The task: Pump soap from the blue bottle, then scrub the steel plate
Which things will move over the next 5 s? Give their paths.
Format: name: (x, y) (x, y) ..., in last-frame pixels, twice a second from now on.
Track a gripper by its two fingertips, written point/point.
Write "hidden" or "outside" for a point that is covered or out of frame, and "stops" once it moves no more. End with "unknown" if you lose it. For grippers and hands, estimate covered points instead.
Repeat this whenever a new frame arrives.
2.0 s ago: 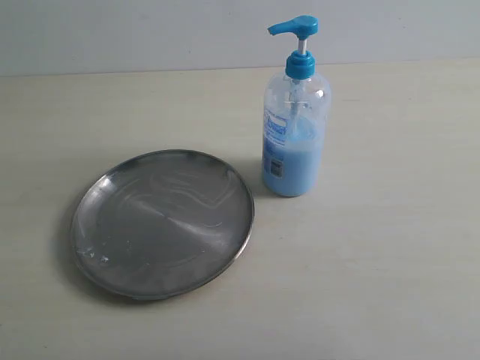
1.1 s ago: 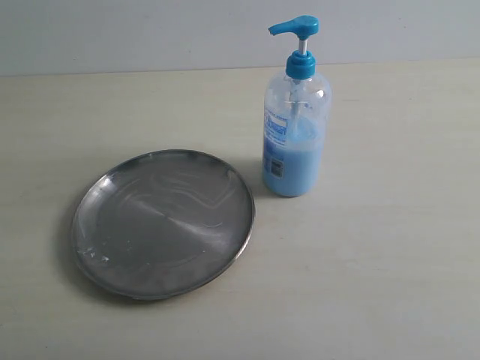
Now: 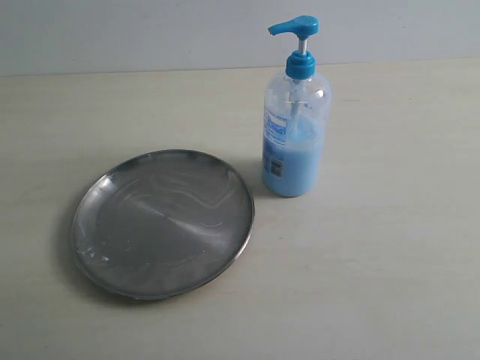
robot's right gripper: outside outside outside (418, 151)/(419, 151) (404, 142)/(405, 142) (388, 129)/(388, 129) (339, 157)/(352, 151) (283, 146)/(346, 117) (265, 134)/(324, 114) (255, 128)/(311, 112) (261, 125)/(309, 111)

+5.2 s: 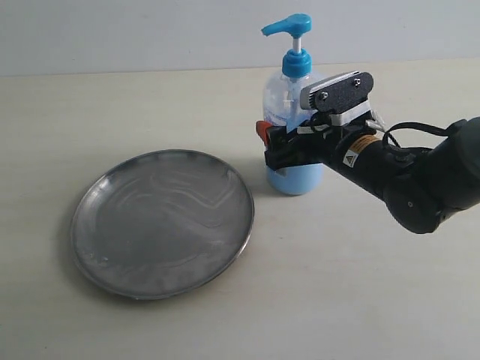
blue soap pump bottle: (295, 120) (279, 125) (263, 130) (254, 133) stops
robot's right gripper: (259, 126)/(306, 107) (241, 139)/(286, 108) (230, 145)/(274, 110) (226, 149)/(271, 113) (226, 148)/(272, 114) (226, 148)/(272, 114) (226, 148)/(272, 114) (223, 150)/(269, 115) stops

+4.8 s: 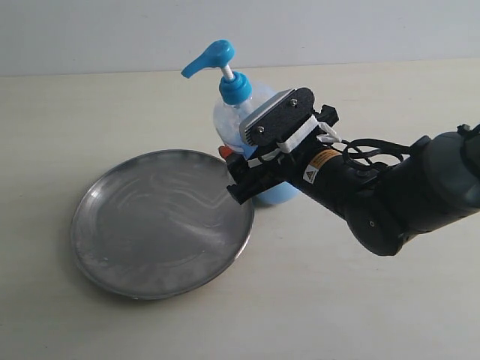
robot's left gripper: outside outside outside (31, 37)/(31, 36) (131, 9)/(132, 9) outside (211, 15)/(212, 15) (224, 31)/(225, 31) (228, 34)/(228, 34) (227, 39)/(227, 39) (227, 40)/(228, 40)

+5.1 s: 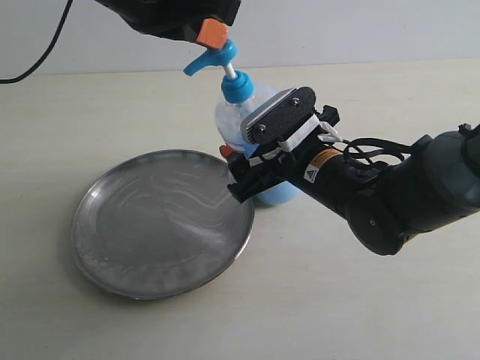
blue soap pump bottle: (256, 132) (256, 132) (258, 132) (266, 130) (263, 131) (259, 131) (262, 131) (279, 127) (287, 127) (295, 123) (309, 112)
robot's left gripper: (228, 40)/(229, 40) (229, 41)/(230, 42) (234, 54)/(235, 54) (251, 66)/(252, 66) (252, 59)/(253, 59) (240, 5)/(241, 5) outside outside outside outside (17, 27)/(18, 27)
robot's right gripper: (223, 151)/(269, 116) (223, 151)/(269, 116) (224, 150)/(270, 116) (230, 147)/(278, 116) (231, 146)/(279, 116) (227, 150)/(273, 115) (233, 146)/(280, 114) (246, 138)/(297, 113) (252, 133)/(306, 117) (258, 129)/(312, 119) (269, 119)/(323, 112)

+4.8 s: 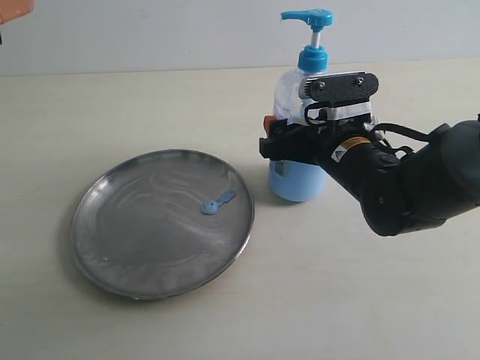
blue soap pump bottle: (304, 119) (316, 101) (313, 113) (314, 117) stops
robot's left gripper: outside (18, 57)/(19, 57) (20, 65)/(21, 65) (19, 63)/(20, 63) (18, 62)/(19, 62) (12, 56)/(13, 56) (12, 56)/(13, 56) (4, 49)/(5, 49) (4, 51)/(5, 52) (7, 61)/(8, 61) (14, 82)/(15, 83)
robot's right gripper: (267, 121)/(321, 115) (279, 102)/(333, 94) (276, 111)/(329, 101) (277, 119)/(329, 107) (275, 119)/(332, 104) (275, 86)/(339, 71) (278, 70)/(344, 56) (290, 68)/(360, 59) (300, 121)/(370, 105) (342, 196)/(411, 159) (407, 191)/(449, 166)

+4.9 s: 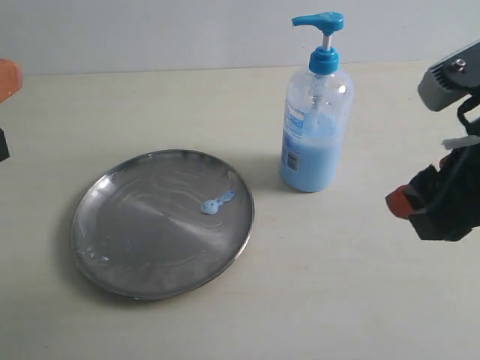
robot's left gripper: (11, 71)/(12, 71) (61, 127)/(62, 127) (124, 177)/(125, 178) (190, 176)/(190, 176) (222, 214)/(222, 214) (217, 199)/(218, 199) (212, 202)/(213, 203) (212, 204)/(213, 204) (212, 207)/(213, 207) (223, 209)/(224, 209) (225, 196)/(226, 196)
robot's right gripper: (392, 203)/(447, 169) outside outside outside stops

